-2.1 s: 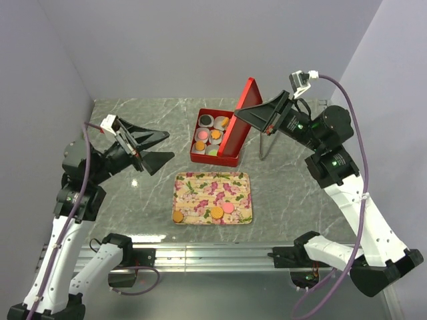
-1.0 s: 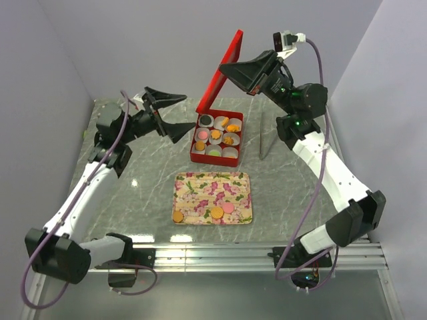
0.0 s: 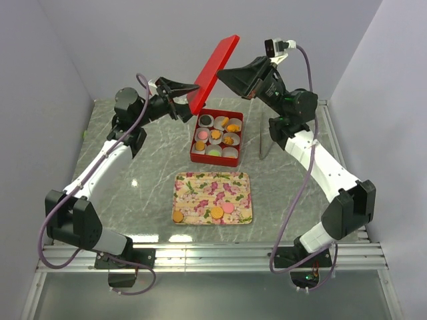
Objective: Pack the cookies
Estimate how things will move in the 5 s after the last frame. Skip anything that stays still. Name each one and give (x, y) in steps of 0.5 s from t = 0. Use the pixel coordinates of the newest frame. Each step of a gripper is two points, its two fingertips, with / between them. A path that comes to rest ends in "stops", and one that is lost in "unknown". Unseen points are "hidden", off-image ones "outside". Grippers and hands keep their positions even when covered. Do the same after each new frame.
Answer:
red square tin lid: (212, 75) (213, 83) (214, 91) (212, 93) (208, 97) (205, 107) (205, 111) (207, 110) (209, 109) (208, 113) (222, 122)
robot's left gripper: (204, 103)/(199, 87) (195, 93)/(193, 87) (191, 93)/(190, 91) (187, 92)/(186, 90) (182, 90)/(182, 88) (182, 105)/(182, 103) (183, 105)/(183, 103) (186, 105)/(186, 103) (189, 106)/(189, 100) (184, 115)/(186, 104) (172, 117)/(174, 105)
robot's right gripper: (216, 73)/(216, 73) (224, 92)/(224, 92) (223, 108)/(223, 108) (221, 125)/(223, 127) (240, 135)/(246, 135) (240, 128)/(245, 129) (237, 125)/(242, 128) (234, 121)/(235, 123) (235, 121)/(236, 122) (235, 121)/(236, 121) (239, 115)/(239, 116)

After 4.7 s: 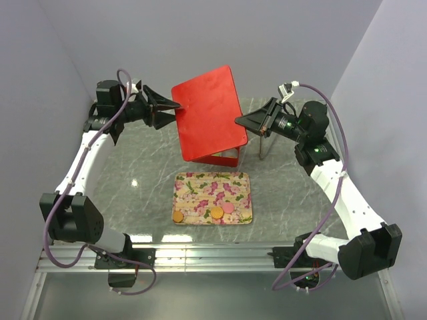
red square tin lid: (209, 114) (224, 118) (231, 108) (237, 99) (247, 96) (255, 94) (249, 100) (224, 110) (206, 120) (201, 134) (199, 139)
red cookie tin with paper cups: (217, 137) (217, 137) (217, 137) (217, 137) (217, 137) (214, 137) (204, 137) (197, 142) stops
robot's left gripper: (178, 117)/(180, 106) (167, 117)/(168, 106) (167, 139)/(168, 128) (166, 140)/(168, 131) (185, 127)/(193, 122) (192, 139)/(194, 138) (179, 150)/(179, 150) (169, 150)/(180, 146) (146, 154)/(156, 147) (157, 160)/(167, 153) (168, 158)/(177, 151)
robot's right gripper: (236, 119)/(236, 120) (243, 115)/(244, 116) (252, 101)/(252, 102) (262, 102)/(261, 103) (274, 98)/(273, 99) (283, 98)/(282, 99) (278, 102)/(277, 103) (250, 107)/(250, 108) (230, 114)/(229, 116) (224, 125)/(223, 126) (220, 132)/(220, 134)

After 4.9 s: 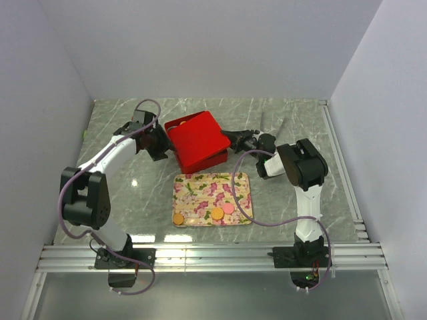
red square tin lid: (199, 139) (199, 139) (199, 141) (199, 142) (198, 141) (196, 141) (196, 141) (192, 139) (188, 137) stops
red cookie tin with paper cups: (196, 143) (196, 143) (196, 143) (196, 143) (196, 143) (196, 143) (196, 143) (193, 142) (188, 141) stops
robot's left gripper: (168, 156)/(176, 150) (172, 161)/(180, 155) (172, 160)/(180, 154) (172, 159)/(179, 153) (170, 158)/(178, 152) (169, 159)/(177, 153) (169, 159)/(177, 153) (169, 159)/(177, 153) (171, 161)/(179, 155) (170, 162)/(178, 156) (170, 163)/(175, 159)
robot's right gripper: (220, 132)/(220, 133) (220, 132)/(218, 140) (218, 127)/(223, 135) (223, 148)/(228, 152) (223, 149)/(227, 152) (222, 150)/(226, 154) (222, 154)/(227, 158) (219, 151)/(224, 155) (211, 149)/(218, 155) stops

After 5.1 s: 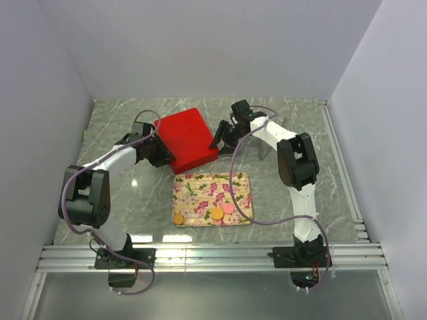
robot's left gripper: (170, 163)/(175, 159) (162, 167)/(171, 159) (154, 151)/(162, 145) (154, 134)/(158, 130) (160, 123)/(161, 122) (165, 119)/(165, 118) (157, 118)/(159, 116) (137, 107)/(146, 99) (149, 139)/(165, 134) (128, 155)/(150, 152) (118, 166)/(137, 161)
robot's right gripper: (209, 149)/(217, 155) (203, 152)/(218, 161) (216, 149)/(232, 157) (208, 109)/(211, 112) (193, 115)/(193, 115) (194, 119)/(194, 119) (196, 120)/(196, 120) (197, 100)/(203, 102) (240, 164)/(256, 161) (244, 169)/(262, 162) (243, 165)/(262, 157)

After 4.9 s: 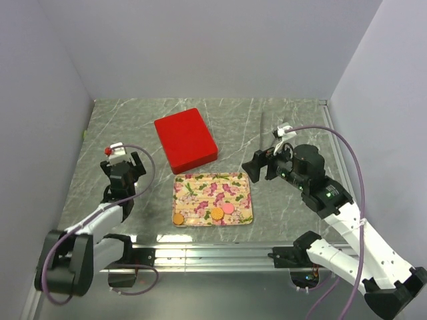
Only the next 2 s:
robot's left gripper: (117, 166)/(136, 160) (120, 154)/(137, 149) stops
robot's right gripper: (243, 164)/(263, 155) (243, 165)/(263, 158) (265, 155)/(286, 157) (286, 152)/(306, 158) (286, 152)/(306, 157)

